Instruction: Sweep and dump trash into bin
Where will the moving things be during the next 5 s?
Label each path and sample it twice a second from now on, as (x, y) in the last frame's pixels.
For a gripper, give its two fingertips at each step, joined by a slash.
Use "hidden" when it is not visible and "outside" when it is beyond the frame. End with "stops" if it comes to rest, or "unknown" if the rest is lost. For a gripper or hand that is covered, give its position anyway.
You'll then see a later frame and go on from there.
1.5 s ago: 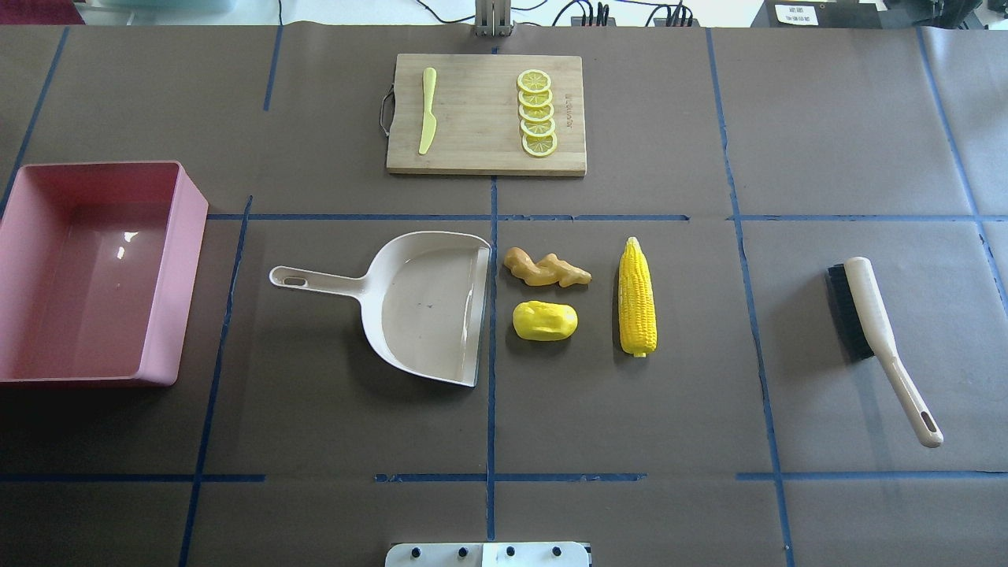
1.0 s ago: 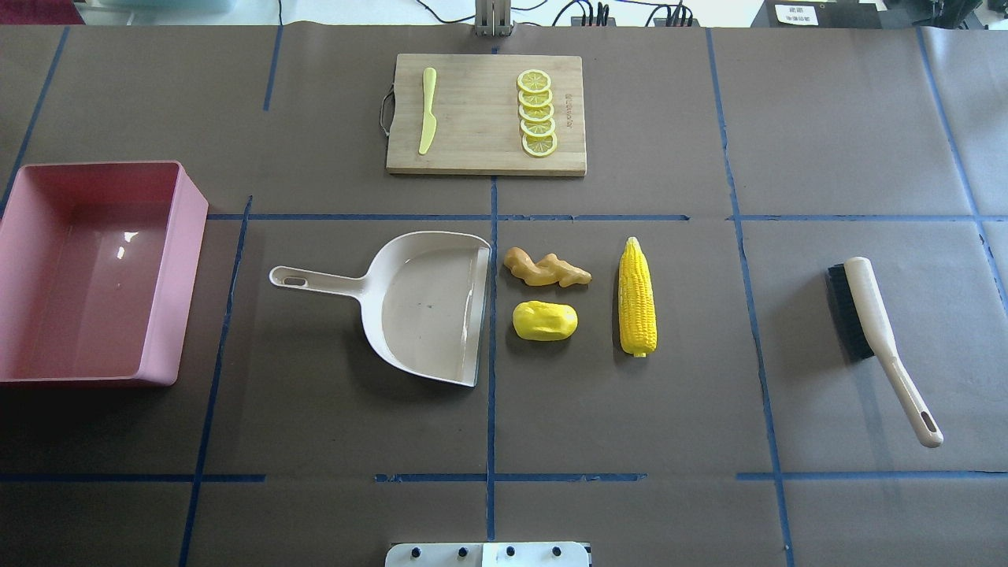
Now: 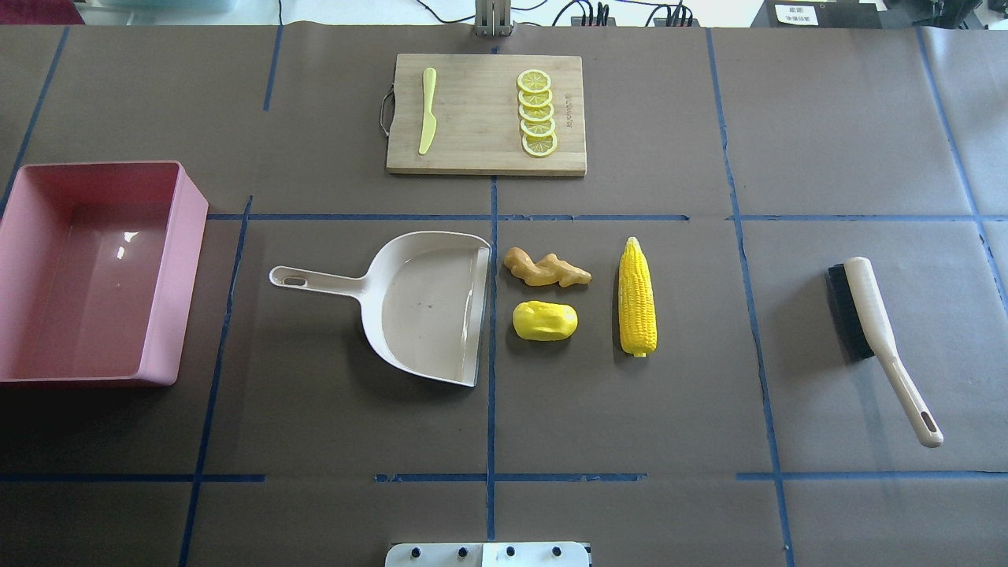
robot's left gripper: outside outside outside (48, 114)/(86, 149) (112, 127)/(140, 168) (132, 131)/(158, 174) (137, 133)/(162, 176) (142, 138)/(166, 181) (143, 139)/(168, 182) (147, 141)/(171, 184) (172, 154)/(191, 200)
robot's right gripper: outside outside outside (994, 214)/outside (930, 236)/(992, 237) (873, 310)/(934, 314) (845, 363)/(904, 366) (858, 380)/(919, 384) (860, 391)/(910, 393) (874, 396)/(895, 397) (875, 387)/(892, 388)

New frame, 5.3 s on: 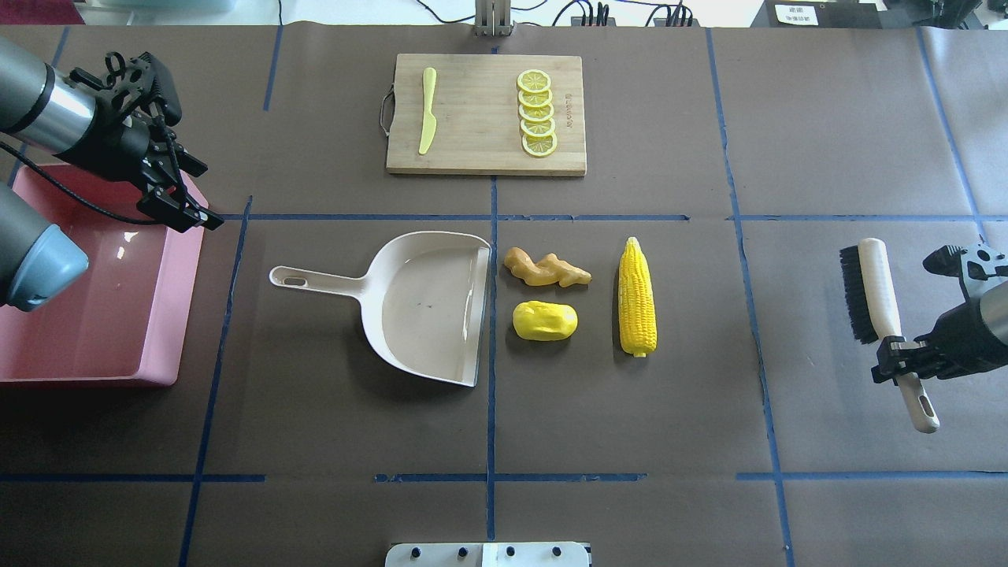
beige hand brush with black bristles: (882, 320) (841, 294) (817, 286) (798, 281) (787, 279) (781, 280) (774, 282) (773, 282) (771, 282) (762, 285) (746, 298)
robot's left gripper: (204, 174)/(219, 223) (243, 190)/(247, 245) (289, 210)/(292, 268) (300, 228)/(302, 289) (311, 256)/(307, 316) (318, 255)/(312, 314) (319, 254)/(312, 311) (322, 280)/(316, 328) (318, 282)/(314, 311) (313, 275)/(310, 294) (316, 275)/(313, 294)
robot's right gripper: (871, 379)/(887, 381) (830, 355)/(847, 357) (795, 344)/(813, 346) (785, 343)/(803, 345) (774, 339)/(792, 341) (772, 340)/(789, 342) (765, 343)/(782, 344) (762, 342)/(780, 344) (761, 343)/(779, 344) (754, 344)/(772, 345) (738, 359)/(756, 360)

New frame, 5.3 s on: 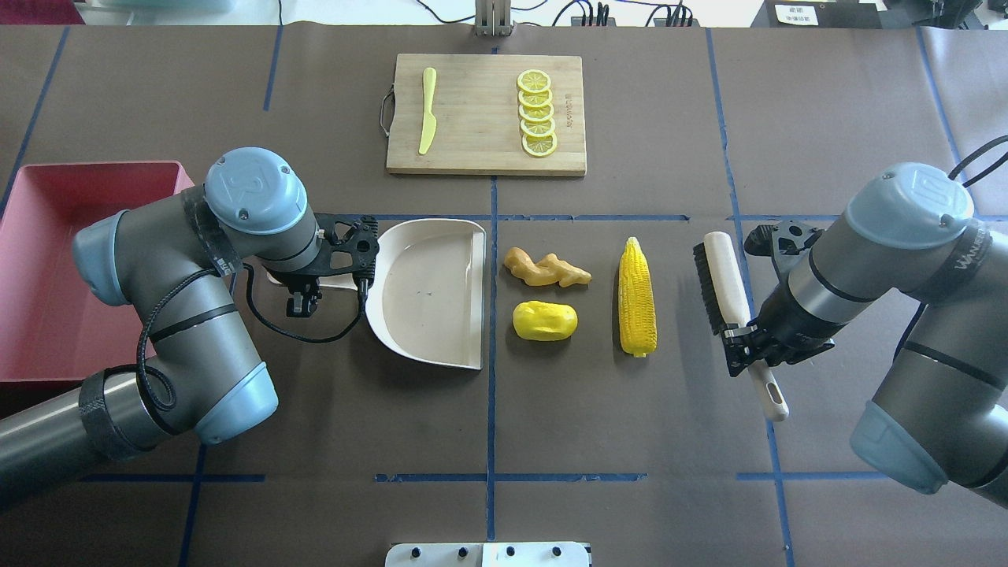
beige dustpan: (411, 291) (416, 291) (419, 291) (420, 289) (420, 287) (425, 289) (430, 292) stops
beige hand brush with black bristles: (734, 312) (689, 322) (636, 319) (601, 315) (571, 320) (546, 325) (519, 318) (500, 299) (488, 272) (477, 249) (519, 290)
ginger root: (545, 269) (545, 269) (532, 268) (512, 263) (495, 257) (476, 262) (457, 269) (443, 275) (433, 279) (424, 283) (424, 283)
yellow lumpy potato: (545, 321) (545, 321) (541, 321) (526, 323) (501, 330) (488, 337) (463, 341) (447, 340) (443, 338) stops
yellow corn cob: (636, 299) (634, 299) (605, 299) (570, 301) (543, 306) (520, 309) (494, 313) (482, 315) stops
robot's left gripper: (317, 276)/(314, 296) (320, 276)/(318, 296) (323, 276)/(322, 296) (320, 276)/(319, 296) (321, 273)/(319, 293) (325, 275)/(323, 295) (331, 284)/(330, 304) stops
robot's right gripper: (728, 372)/(746, 372) (691, 383)/(709, 382) (632, 378)/(649, 377) (604, 373)/(622, 371) (573, 380)/(590, 378) (538, 384)/(556, 383) (523, 380)/(540, 379) (479, 364)/(496, 363) (452, 343)/(470, 342) (469, 315)/(487, 316) (527, 330)/(547, 331)

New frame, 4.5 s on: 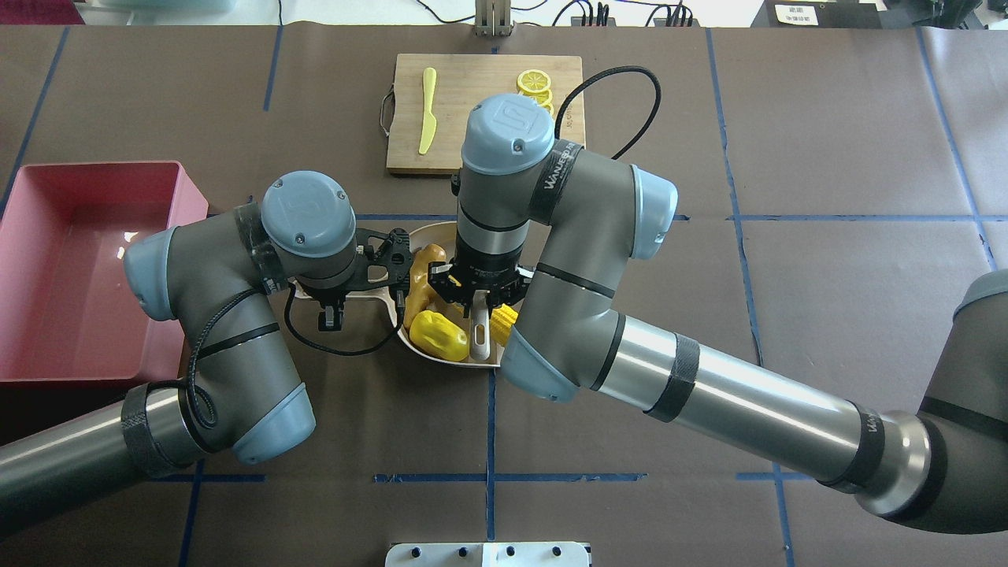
beige hand brush with black bristles: (476, 247) (517, 288) (558, 329) (572, 355) (558, 359) (548, 351) (540, 341) (549, 323) (559, 307) (571, 294) (582, 281)
robot's right gripper: (467, 316)/(485, 316) (525, 329)/(544, 330) (567, 381)/(587, 381) (576, 422)/(595, 420) (550, 412)/(568, 410) (543, 408)/(561, 405) (541, 403)/(559, 401) (544, 394)/(562, 391) (554, 366)/(573, 364) (566, 355)/(585, 353) (576, 347)/(594, 345)

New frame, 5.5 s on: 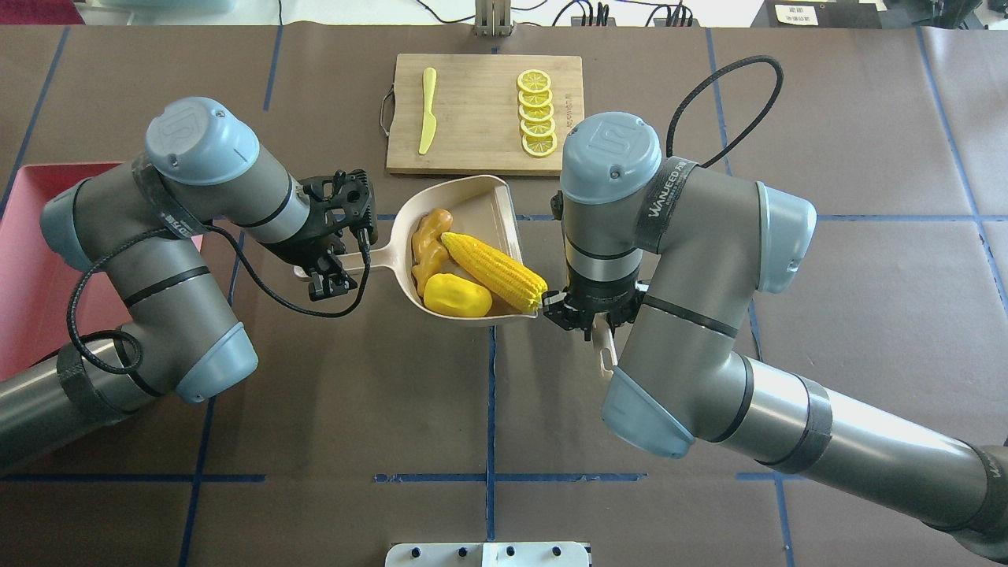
beige dustpan: (446, 254) (424, 211) (378, 151) (290, 141) (197, 141) (123, 127) (57, 124) (3, 132) hidden hidden hidden
beige hand brush with black bristles: (594, 269) (631, 259) (646, 242) (649, 241) (648, 242) (646, 246) (642, 253) (640, 258) (641, 258) (644, 258) (651, 258)
ginger root: (430, 249) (410, 212) (362, 151) (269, 140) (177, 139) (101, 125) (38, 123) hidden hidden hidden hidden
yellow lumpy potato: (457, 296) (443, 253) (403, 182) (318, 171) (231, 171) (160, 157) (88, 156) (16, 164) hidden hidden hidden
yellow corn cob: (496, 273) (478, 229) (435, 154) (355, 140) (271, 140) (201, 122) (128, 116) (38, 134) (2, 164) hidden hidden
robot's left gripper: (349, 267)/(351, 287) (333, 238)/(336, 257) (280, 190)/(287, 208) (176, 183)/(185, 202) (73, 173)/(83, 193) outside/(3, 186) outside outside outside outside outside
robot's right gripper: (588, 337)/(606, 335) (633, 324)/(652, 321) (647, 310)/(666, 308) (648, 309)/(668, 306) (649, 310)/(668, 307) (650, 314)/(669, 312) (646, 321)/(665, 318) stops

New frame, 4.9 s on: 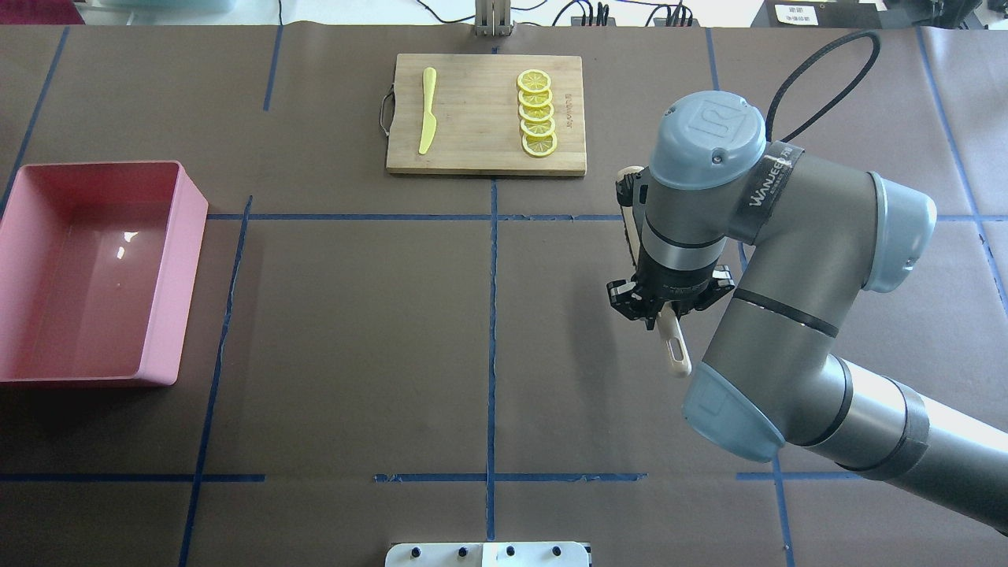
beige dustpan: hidden hidden hidden (3, 270) (3, 267) (2, 265) hidden hidden (3, 260) (5, 207) (52, 178)
beige hand brush with black bristles: (646, 258) (673, 259) (704, 266) (750, 273) (798, 289) (834, 304) (849, 313) (862, 321) (873, 325) (890, 322) (900, 327)
yellow lumpy potato: hidden hidden hidden hidden hidden hidden (40, 269) (118, 277) stops
yellow corn cob: hidden hidden (9, 260) (100, 234) (133, 221) (135, 211) stops
robot's right gripper: (648, 326)/(667, 323) (675, 330)/(695, 327) (702, 334)/(722, 333) (742, 340)/(763, 339) (795, 361)/(817, 361) (830, 379)/(852, 378) (843, 383)/(863, 382) (862, 393)/(881, 392) (866, 393)/(883, 393) (880, 387)/(898, 388) (891, 390)/(909, 391)

